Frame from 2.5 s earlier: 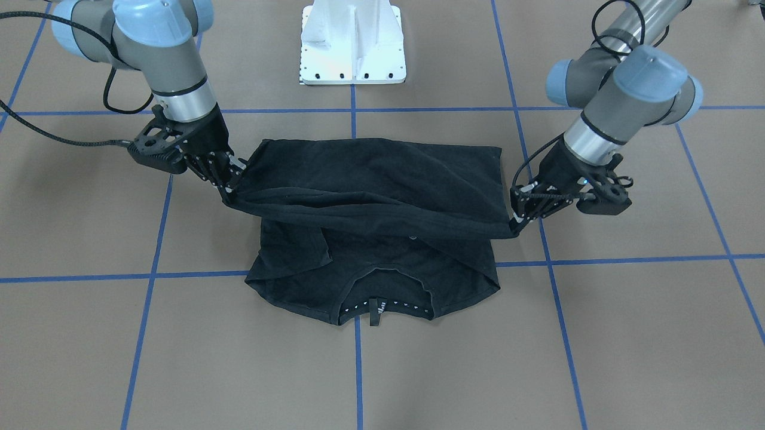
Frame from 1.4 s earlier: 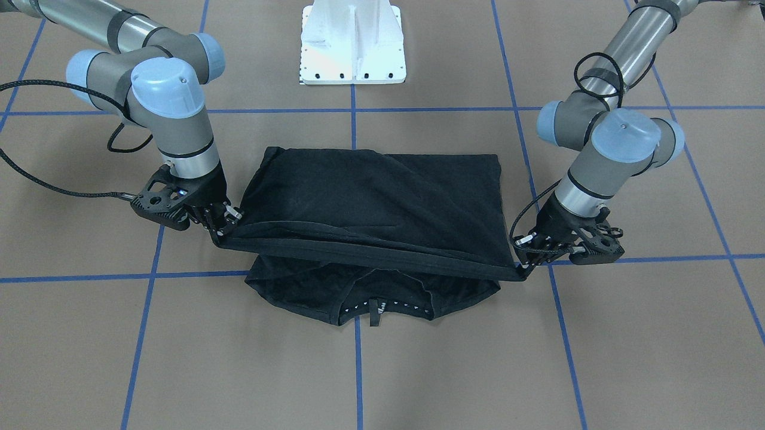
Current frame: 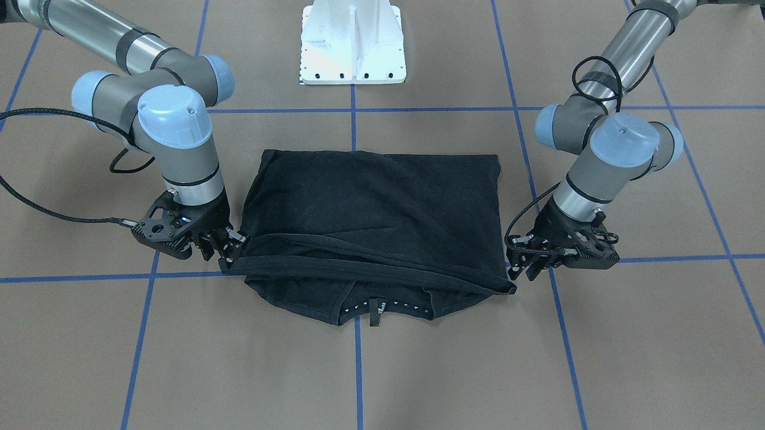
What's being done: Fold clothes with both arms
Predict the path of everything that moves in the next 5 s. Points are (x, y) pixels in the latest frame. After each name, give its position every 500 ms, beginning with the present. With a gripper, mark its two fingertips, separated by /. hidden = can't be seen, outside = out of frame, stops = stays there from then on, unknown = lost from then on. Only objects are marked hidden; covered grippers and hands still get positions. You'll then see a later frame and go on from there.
black T-shirt: (373, 232) (373, 232) (373, 232) (373, 232) (373, 232) (373, 232) (373, 232) (375, 233) (381, 235) (389, 241) (409, 267)
robot's left gripper: (526, 278)/(512, 277) (543, 254)/(504, 247) (538, 200)/(502, 190) (503, 160)/(473, 150) (500, 156)/(470, 146) (496, 158)/(471, 150) (489, 158)/(475, 153) (488, 157)/(478, 154) (490, 160)/(489, 160) (520, 207)/(518, 207) (555, 319)/(553, 318)
robot's right gripper: (229, 265)/(211, 258) (236, 261)/(193, 248) (221, 231)/(175, 224) (215, 219)/(168, 214) stops

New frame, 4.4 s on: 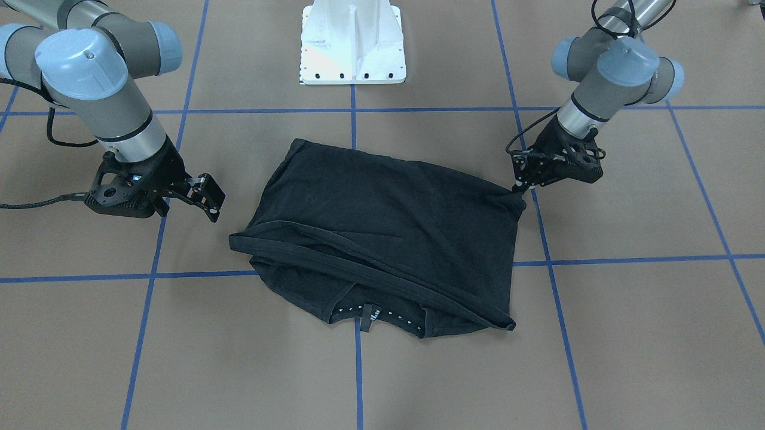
black T-shirt: (386, 238) (406, 263) (427, 289) (442, 308) stops
robot's left gripper: (516, 196)/(514, 195) (551, 304)/(549, 303) (577, 380)/(575, 379) (612, 404)/(587, 397) (629, 382)/(577, 360) (626, 356)/(576, 336) (627, 352)/(578, 333) stops
robot's right gripper: (215, 218)/(168, 214) (215, 219)/(168, 214) (215, 219)/(168, 214) (217, 218)/(170, 214) (241, 218)/(194, 215) (318, 229)/(271, 229) (368, 213)/(327, 219) (384, 195)/(353, 201) (378, 206)/(361, 209) (381, 214)/(367, 218) (379, 217)/(373, 219)

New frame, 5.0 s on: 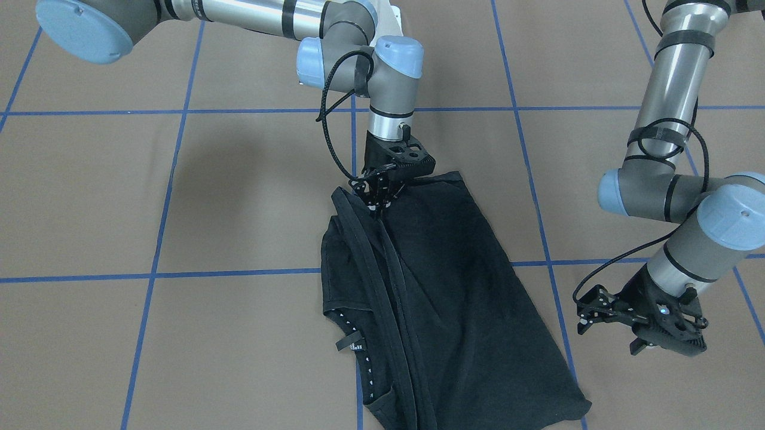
black T-shirt: (442, 308) (442, 308) (442, 308) (442, 308) (442, 308) (443, 309) (443, 309) (439, 307) (434, 304) (429, 301) (428, 301)
robot's left gripper: (628, 349)/(580, 330) (628, 349)/(580, 330) (628, 349)/(580, 330) (628, 349)/(580, 330) (629, 349)/(580, 330) (629, 349)/(580, 330) (628, 349)/(580, 330) (626, 349)/(578, 331) (623, 349)/(575, 331) (576, 329)/(531, 315) (511, 266)/(473, 256)
robot's right gripper: (380, 217)/(372, 219) (377, 218)/(373, 219) (377, 218)/(373, 219) (381, 216)/(371, 218) (380, 216)/(371, 218) (375, 218)/(374, 218) (354, 233)/(354, 233) (312, 225)/(312, 225) (316, 220)/(304, 222) (311, 232)/(267, 236) (291, 246)/(241, 248)

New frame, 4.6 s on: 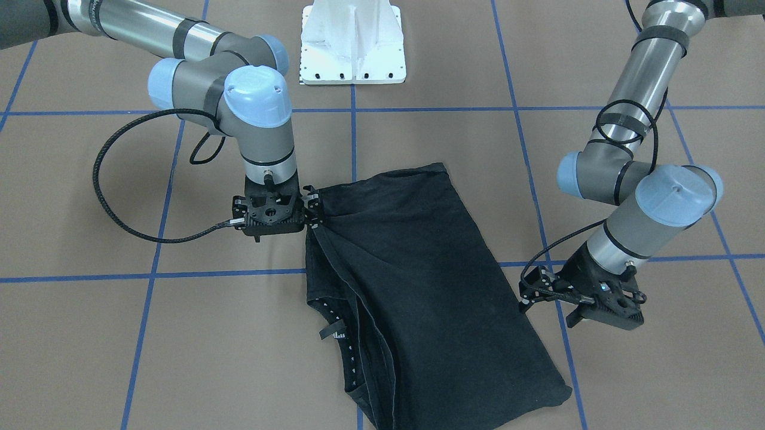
black T-shirt: (428, 301) (428, 301) (428, 301) (428, 301) (428, 301) (428, 301) (428, 301) (429, 295) (432, 285) (434, 275) (435, 271)
robot's left gripper: (567, 324)/(523, 311) (503, 254)/(466, 245) (465, 189)/(434, 184) (450, 177)/(422, 178) (446, 173)/(418, 175) (439, 175)/(422, 177) (437, 175)/(423, 177) (432, 168)/(431, 168) (448, 141)/(447, 141) (449, 134)/(448, 134) (449, 134)/(448, 134)
robot's right gripper: (308, 234)/(262, 238) (289, 247)/(239, 249) (283, 251)/(232, 251) (283, 251)/(233, 251) (283, 251)/(232, 251) (283, 250)/(233, 250) (283, 250)/(233, 250) (292, 241)/(242, 240) (327, 197)/(283, 193) (345, 183)/(307, 178) (339, 196)/(304, 190)

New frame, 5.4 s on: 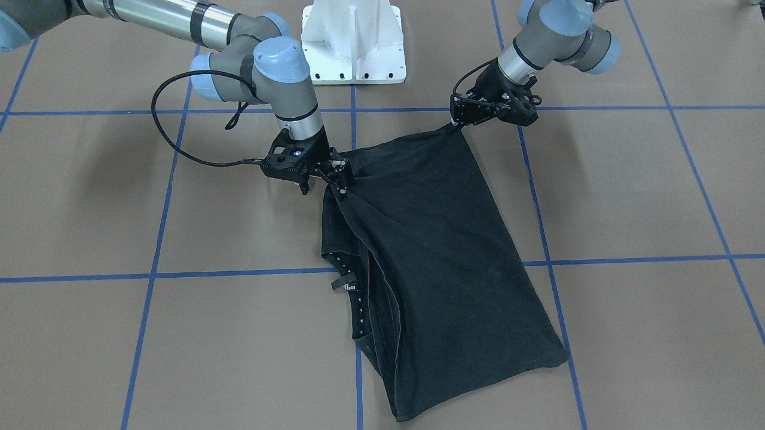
black T-shirt: (435, 271) (435, 271) (435, 271) (435, 271) (435, 271) (433, 267) (422, 250) (403, 218) (385, 185) (380, 188) (380, 203)
robot's left gripper: (449, 134)/(447, 134) (448, 134)/(447, 134) (448, 134)/(447, 133) (448, 133)/(447, 133) (448, 133)/(447, 133) (448, 133)/(446, 133) (441, 118)/(439, 118) (436, 75)/(435, 75) (437, 70)/(436, 70) (437, 106)/(436, 106) (426, 127)/(425, 127)
robot's right gripper: (340, 200)/(307, 194) (350, 197)/(318, 191) (350, 195)/(321, 190) (348, 195)/(322, 191) (345, 195)/(327, 193) (338, 193)/(336, 193) (332, 153)/(330, 153) (327, 79)/(326, 80) (310, 84)/(308, 84) (297, 124)/(295, 124) (309, 152)/(307, 151)

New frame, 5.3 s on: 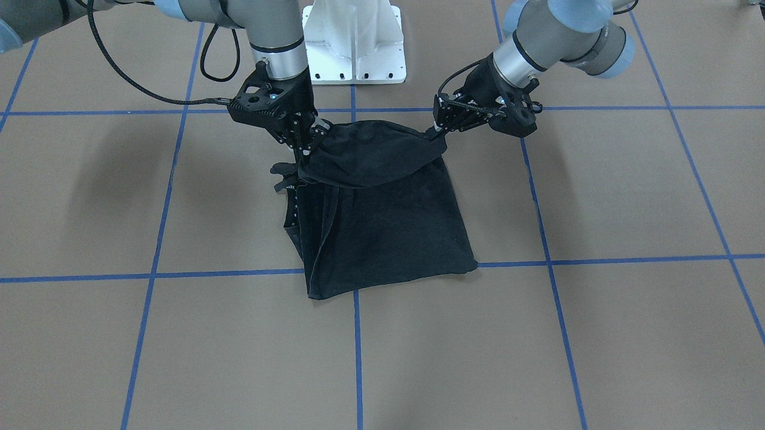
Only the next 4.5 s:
black T-shirt: (379, 208) (377, 222) (377, 229) (377, 236) (376, 238) stops
robot's left gripper: (431, 142)/(430, 141) (436, 182)/(435, 182) (444, 206)/(443, 206) (450, 227)/(448, 227) (473, 238)/(452, 237) (500, 241)/(461, 235) (503, 240)/(465, 233) (504, 240)/(465, 233) stops
robot's right gripper: (304, 164)/(302, 163) (307, 197)/(305, 197) (311, 237)/(309, 237) (304, 250)/(302, 250) (318, 271)/(297, 264) (354, 239)/(309, 228) (376, 181)/(354, 178) (370, 188)/(370, 188) (368, 229)/(368, 229) (364, 299)/(364, 299)

